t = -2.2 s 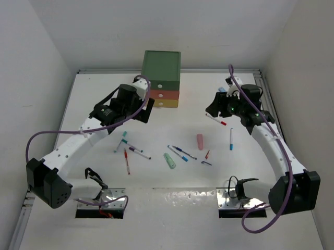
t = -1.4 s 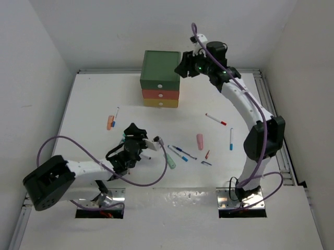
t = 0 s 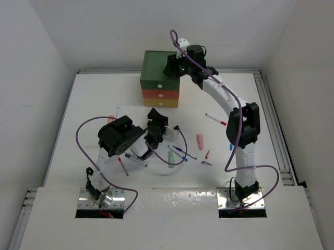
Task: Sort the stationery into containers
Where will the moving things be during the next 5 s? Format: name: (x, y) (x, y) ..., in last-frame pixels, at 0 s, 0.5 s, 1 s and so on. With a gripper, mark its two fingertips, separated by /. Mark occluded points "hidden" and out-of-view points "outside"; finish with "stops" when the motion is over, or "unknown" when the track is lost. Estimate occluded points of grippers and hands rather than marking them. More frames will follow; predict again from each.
robot's left gripper: (154, 109)/(155, 117) (157, 107)/(158, 113) (160, 104)/(161, 110) (161, 104)/(162, 108) (161, 105)/(161, 108) (161, 103)/(161, 108) (162, 103)/(162, 106) (160, 107)/(160, 107) (160, 111)/(160, 114) (160, 102)/(160, 106) (160, 102)/(161, 106)

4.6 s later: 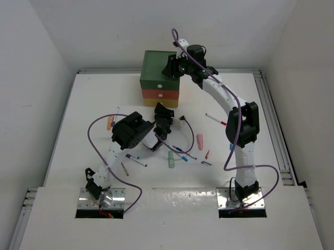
yellow drawer: (161, 103) (161, 103) (161, 103) (161, 106) (160, 109) (160, 112) (160, 113) (162, 117) stops
robot's left gripper: (159, 103)/(160, 107) (160, 101)/(161, 106) (161, 102)/(161, 104) (161, 106)/(161, 108) (161, 114)/(161, 116) (160, 120)/(160, 123) (159, 117)/(159, 125) (161, 122)/(163, 131) (153, 120)/(160, 128) (152, 122)/(160, 131) (161, 122)/(170, 134)
robot's right gripper: (163, 72)/(168, 70) (162, 72)/(168, 70) (162, 72)/(168, 70) (162, 72)/(168, 70) (162, 73)/(168, 71) (162, 74)/(167, 72) (160, 76)/(165, 74) (160, 79)/(166, 77) stops

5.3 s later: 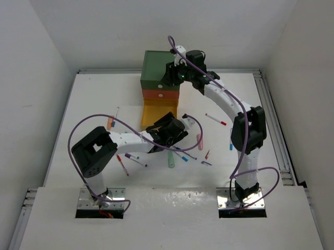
pink highlighter: (200, 142) (200, 142) (200, 142) (200, 142) (200, 141) (189, 127) (162, 99) (158, 118) stops
robot's left gripper: (162, 120)/(172, 133) (154, 96)/(168, 107) (105, 108)/(122, 111) (98, 127)/(114, 128) (104, 122)/(120, 126) (105, 121)/(118, 128) (110, 128)/(120, 136) (99, 124)/(108, 127) (101, 123)/(109, 126) (103, 124)/(110, 126) (104, 122)/(108, 123)
robot's right gripper: (161, 81)/(167, 78) (169, 76)/(177, 73) (203, 100)/(211, 98) (202, 134)/(211, 132) (196, 142)/(205, 140) (194, 134)/(197, 132) (157, 96)/(159, 94) (155, 107)/(162, 101) (175, 122)/(181, 116) (184, 144)/(191, 138) (181, 152)/(187, 145)

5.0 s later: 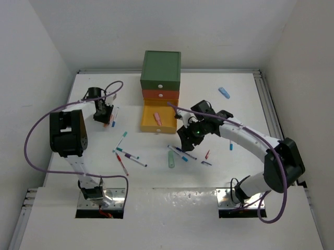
orange highlighter: (108, 120) (144, 105) (155, 117) (156, 122) stops
green highlighter: (171, 159) (171, 159) (171, 159) hidden hidden hidden (154, 111) (154, 107) stops
robot's left gripper: (105, 122)/(108, 123) (137, 100)/(140, 103) (151, 111)/(156, 115) (126, 87)/(139, 91) (96, 92)/(116, 94) (96, 97)/(115, 99) (98, 97)/(117, 99) (99, 95)/(117, 98) (103, 94)/(120, 98) (106, 94)/(122, 99) (107, 97)/(123, 101)
robot's right gripper: (182, 150)/(188, 144) (183, 165)/(188, 157) (184, 165)/(189, 158) (171, 167)/(176, 160) (167, 164)/(174, 159) (168, 160)/(168, 159) (160, 115)/(160, 114) (164, 113)/(170, 108) (214, 79)/(225, 77) (216, 93)/(227, 91) (222, 95)/(229, 93)

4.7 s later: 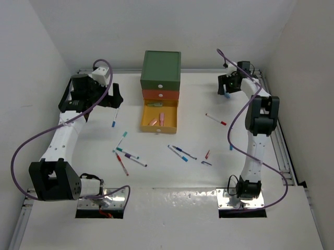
blue highlighter: (224, 93) (224, 92) (224, 91) (211, 92) (175, 118) hidden hidden hidden hidden hidden hidden
robot's left gripper: (106, 95)/(122, 99) (106, 98)/(122, 101) (104, 98)/(119, 100) (102, 110)/(118, 112) (108, 112)/(121, 115) (109, 113)/(121, 118) (129, 131)/(132, 140) (144, 138)/(144, 138) (149, 140)/(149, 140) (155, 135)/(155, 135) (159, 124)/(159, 124)
robot's right gripper: (219, 93)/(230, 91) (222, 96)/(229, 94) (224, 98)/(227, 97) (211, 96)/(213, 94) (176, 120)/(177, 118) (163, 123)/(168, 114) (161, 72)/(166, 66) (162, 66)/(167, 63) (163, 68)/(167, 66) (162, 70)/(166, 69) (162, 72)/(165, 71)

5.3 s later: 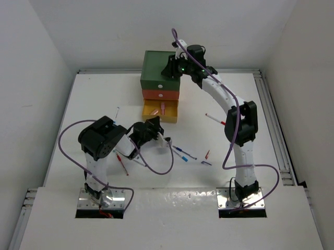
yellow drawer: (160, 110) (161, 105) stops
orange highlighter: (154, 113) (155, 105) hidden hidden hidden hidden hidden hidden hidden hidden hidden
robot's left gripper: (159, 118)/(159, 118) (158, 105)/(158, 105) (158, 103)/(158, 103) (152, 99)/(153, 101) (140, 63)/(147, 68) (148, 71)/(155, 75) (152, 65)/(159, 69) (152, 67)/(159, 70) (153, 68)/(160, 71) stops
robot's right gripper: (162, 73)/(165, 72) (161, 74)/(164, 73) (162, 74)/(164, 74) (164, 76)/(167, 75) (179, 82)/(182, 83) (170, 104)/(176, 98) (174, 117)/(176, 110) (164, 114)/(165, 109) (160, 106)/(161, 101) (162, 104)/(163, 98) (159, 101)/(160, 96)

